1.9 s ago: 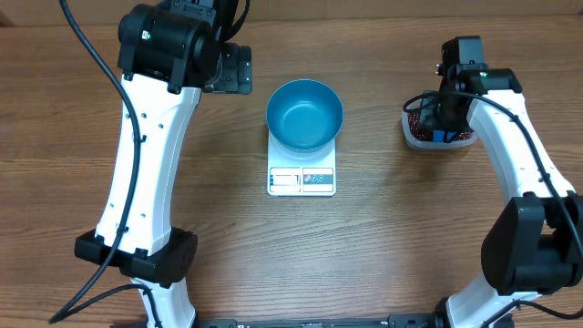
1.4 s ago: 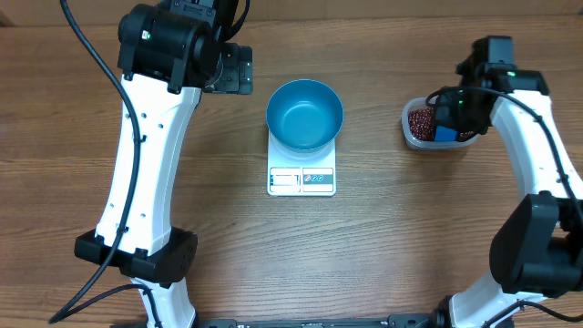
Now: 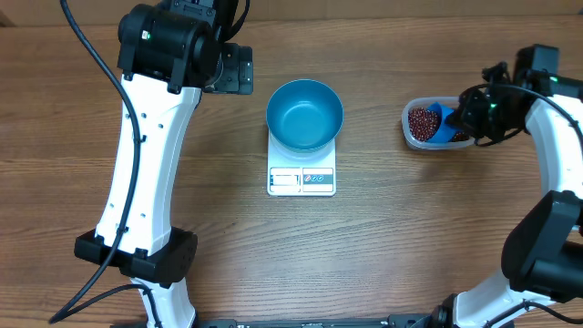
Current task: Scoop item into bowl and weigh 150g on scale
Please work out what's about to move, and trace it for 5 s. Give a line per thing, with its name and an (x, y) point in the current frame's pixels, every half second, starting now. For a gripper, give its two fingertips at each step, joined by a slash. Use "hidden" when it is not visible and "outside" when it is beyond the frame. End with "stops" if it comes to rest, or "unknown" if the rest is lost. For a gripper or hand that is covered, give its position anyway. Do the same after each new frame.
blue measuring scoop: (443, 122) (442, 121) (444, 121) (450, 121) (449, 118) (447, 108) (445, 98) (445, 91) stops
portion of red beans: (427, 123) (429, 122) (431, 121) (439, 120) (437, 116) (434, 106) (431, 95) (431, 87) stops
robot's left gripper: (177, 74)/(235, 76) (177, 74)/(235, 76) (178, 74)/(236, 76) (179, 75)/(237, 77) (181, 75)/(239, 77) (184, 76)/(242, 78) (211, 79)/(265, 89) (238, 102)/(285, 117) (278, 124)/(282, 126) (307, 138)/(307, 139) (315, 137)/(316, 137)
robot's right gripper: (450, 123)/(450, 123) (450, 124)/(450, 124) (458, 124)/(458, 124) (468, 123)/(468, 123) (468, 120)/(468, 120) (466, 109)/(466, 109) (465, 102)/(465, 102) (469, 97)/(469, 97) stops

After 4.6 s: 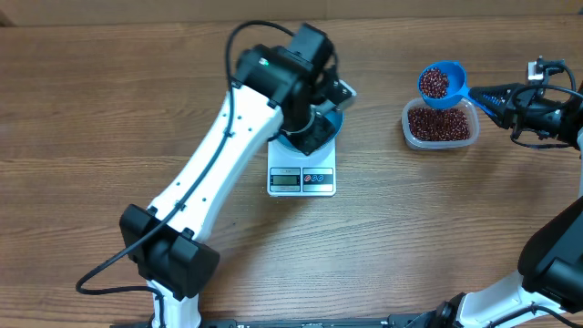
robot's left gripper: (315, 140)/(315, 140) (318, 134)/(318, 134) (317, 142)/(317, 143) (310, 173)/(310, 173) (300, 179)/(300, 179) (304, 180)/(304, 180) (308, 178)/(308, 178) (308, 182)/(308, 182) (310, 180)/(310, 180) stops

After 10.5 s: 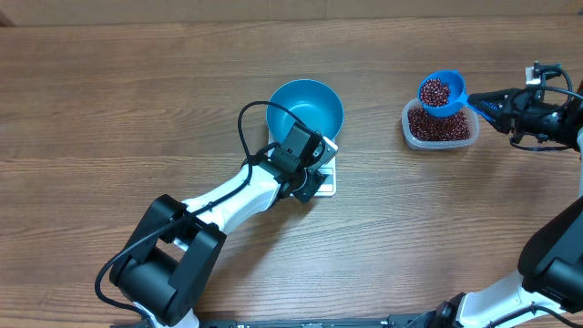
robot's left gripper: (309, 176)/(309, 176) (309, 176)/(309, 176) (308, 176)/(308, 176) (308, 176)/(308, 176) (308, 176)/(308, 176) (308, 176)/(308, 176) (309, 166)/(309, 166) (308, 169)/(308, 169) (302, 171)/(302, 171) (265, 151)/(292, 176) (254, 153)/(290, 191)

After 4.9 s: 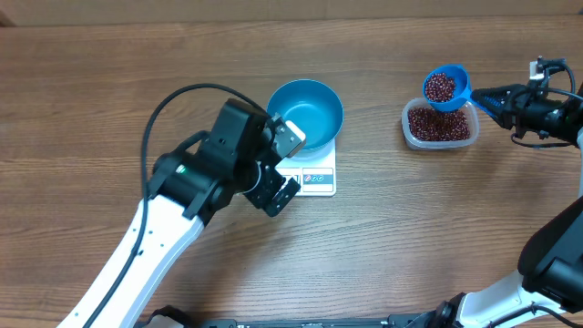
blue measuring scoop: (452, 90) (452, 90) (452, 90) (452, 90) (450, 90) (431, 76) (376, 84) (335, 95) (320, 95) (320, 92) (325, 89)
portion of red beans: (439, 87) (439, 87) (439, 87) (439, 87) (438, 87) (418, 74) (364, 86) (326, 98) (311, 99) (308, 102) (309, 110)
robot's right gripper: (473, 96)/(473, 96) (473, 96)/(473, 96) (473, 96)/(473, 96) (473, 96)/(473, 96) (473, 96)/(473, 96) (457, 80)/(457, 80) (392, 84)/(392, 84) (349, 98)/(349, 98) (333, 96)/(333, 96) stops

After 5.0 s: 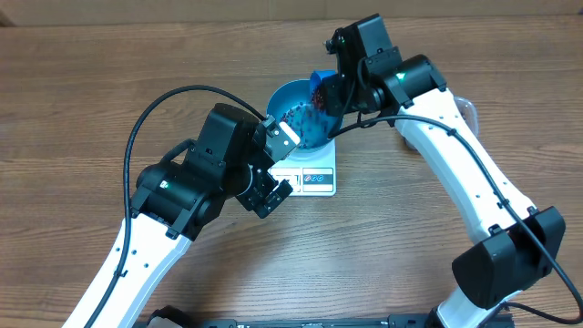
blue measuring scoop: (325, 89) (313, 95) hidden hidden hidden hidden hidden hidden (448, 106) (449, 110) (449, 116)
portion of red beans: (309, 110) (303, 122) stops
robot's right gripper: (332, 96)/(332, 96) (323, 101)/(323, 101) (328, 99)/(328, 99) (327, 103)/(327, 103) (322, 105)/(322, 105) (323, 99)/(323, 99) (422, 71)/(422, 71) (464, 80)/(464, 80) (450, 92)/(450, 92) (444, 101)/(444, 101) (445, 109)/(445, 109)

